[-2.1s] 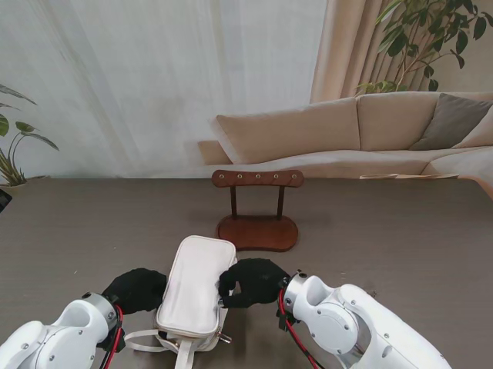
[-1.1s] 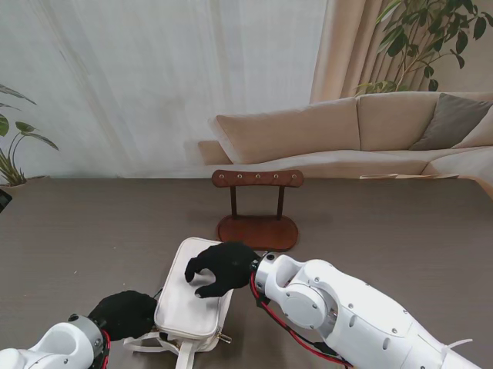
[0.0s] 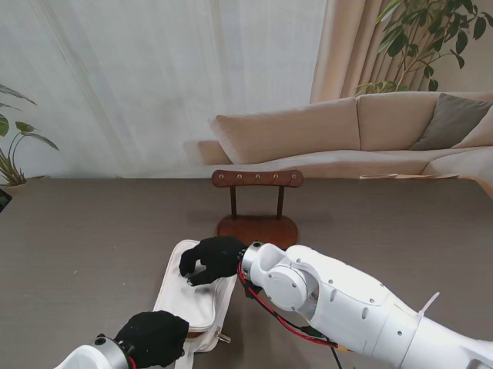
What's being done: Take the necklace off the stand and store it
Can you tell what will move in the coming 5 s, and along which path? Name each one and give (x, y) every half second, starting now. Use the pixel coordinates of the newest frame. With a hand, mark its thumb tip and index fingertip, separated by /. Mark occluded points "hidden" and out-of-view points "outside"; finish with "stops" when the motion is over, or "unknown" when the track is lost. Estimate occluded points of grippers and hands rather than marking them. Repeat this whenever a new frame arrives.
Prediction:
white zippered pouch: (195, 296) (195, 296) (194, 296) (193, 297) (193, 297) (193, 296) (193, 295) (193, 295) (194, 295) (195, 297) (206, 291)
left hand: (183, 341)/(187, 330) (194, 334)/(198, 324) (175, 352)/(176, 344) (151, 367)/(145, 367) (157, 360)/(154, 353) (165, 349)/(165, 337) (170, 345)/(170, 333) (171, 342)/(173, 330) (169, 337)/(171, 326) (163, 330)/(164, 318) (169, 311)/(172, 299)
right hand: (189, 281)/(183, 274) (189, 281)/(183, 274) (188, 282)/(183, 276) (188, 284)/(182, 277) (187, 288)/(180, 276) (185, 286)/(178, 268) (193, 263)/(190, 244) (204, 252)/(207, 234) (213, 260)/(218, 240) (223, 271)/(225, 248) (235, 275)/(236, 250)

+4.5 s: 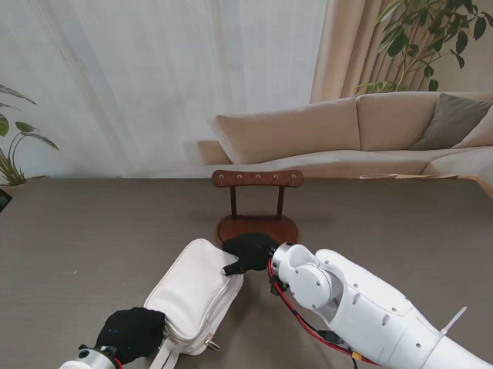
white zippered pouch: (195, 297) (206, 291) (223, 284) (233, 278) (232, 277) (231, 277) stops
left hand: (163, 330)/(164, 318) (170, 310)/(172, 299) (183, 294)/(187, 283) (193, 289)/(197, 278) (186, 286)/(190, 275) (177, 281)/(182, 271) (170, 284)/(174, 273) (163, 288)/(167, 276) (156, 291)/(159, 280) (158, 293)/(162, 281) (160, 295)/(164, 283)
right hand: (223, 271)/(225, 248) (235, 275)/(237, 250) (251, 273)/(253, 248) (261, 265)/(265, 239) (244, 272)/(242, 247) (222, 283)/(213, 260) (221, 288)/(210, 263) (225, 293)/(211, 265) (228, 298)/(212, 266) (227, 294)/(211, 265) (226, 291)/(210, 264)

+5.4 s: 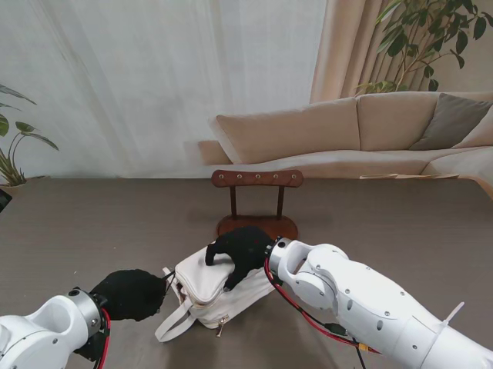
left hand: (162, 296)/(166, 284) (155, 308)/(161, 291) (149, 320)/(157, 298) (156, 323)/(166, 298) (172, 321)/(181, 297) (181, 318)/(190, 294) (136, 325)/(145, 301) (130, 329)/(139, 307) (158, 317)/(165, 301) (168, 317)/(173, 300) (171, 320)/(177, 304)
right hand: (226, 289)/(209, 264) (226, 288)/(210, 263) (226, 286)/(212, 262) (226, 286)/(213, 261) (226, 285)/(213, 261) (224, 284)/(212, 260) (224, 284)/(211, 259) (222, 285)/(210, 260) (223, 285)/(211, 259) (229, 283)/(221, 256) (240, 272)/(242, 247)

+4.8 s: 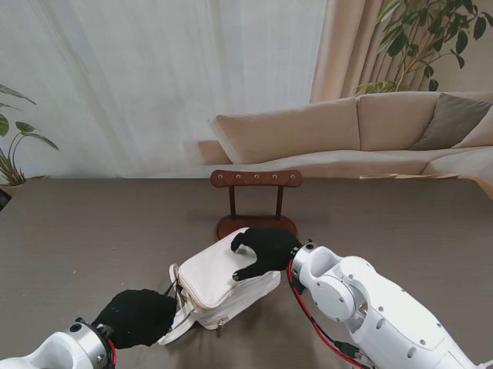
left hand: (171, 319)/(176, 303) (172, 321)/(177, 307) (176, 315)/(181, 302) (186, 293)/(189, 281) (190, 271)/(193, 260) (187, 268)/(190, 257) (176, 274)/(180, 263) (164, 270)/(168, 258) (155, 271)/(159, 259) (150, 276)/(154, 264) (141, 279)/(146, 267)
right hand: (234, 277)/(233, 250) (251, 264)/(258, 243) (260, 263)/(272, 241) (262, 274)/(274, 248) (266, 286)/(279, 260) (272, 272)/(284, 248) (245, 263)/(249, 235) (230, 285)/(222, 253) (229, 293)/(211, 260) (235, 288)/(210, 262) (240, 284)/(216, 260)

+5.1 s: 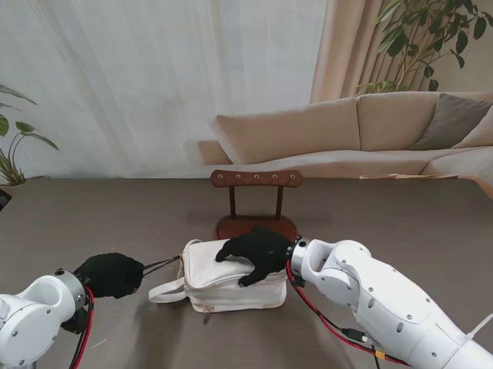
left hand: (139, 280)/(144, 268) (146, 282)/(149, 270) (154, 287)/(158, 274) (159, 292)/(163, 279) (163, 298)/(166, 285) (164, 301)/(169, 288) (162, 303)/(166, 291) (162, 303)/(166, 291) (166, 317)/(170, 305) (158, 333)/(162, 320) (148, 349)/(151, 335)
right hand: (240, 284)/(218, 260) (240, 281)/(219, 258) (243, 287)/(224, 259) (224, 275)/(215, 245) (199, 266)/(189, 237) (193, 268)/(183, 243) (190, 277)/(183, 252) (194, 274)/(183, 252) (200, 262)/(191, 243) (202, 257)/(194, 239) (203, 254)/(197, 235)

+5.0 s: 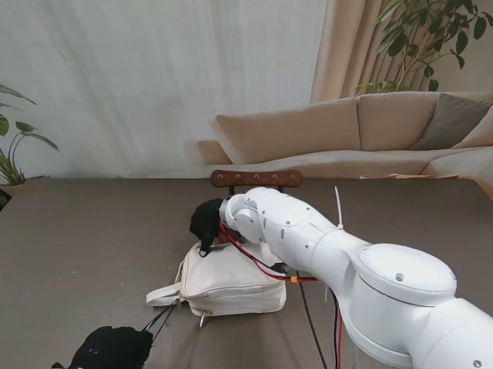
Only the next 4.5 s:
left hand: (148, 349)/(151, 335) (141, 361)/(144, 346) (144, 360)/(143, 332) (150, 348)/(149, 320) (158, 332)/(158, 309) (166, 321)/(167, 295) (174, 298)/(176, 269) (178, 277)/(179, 248) (183, 265)/(183, 235) (187, 252)/(187, 222)
right hand: (203, 254)/(197, 235) (201, 256)/(197, 235) (204, 251)/(199, 234) (206, 249)/(199, 236) (207, 250)/(198, 239) (207, 251)/(197, 241) (204, 244)/(195, 228) (216, 235)/(210, 217) (250, 236)/(245, 219) (284, 238)/(280, 221)

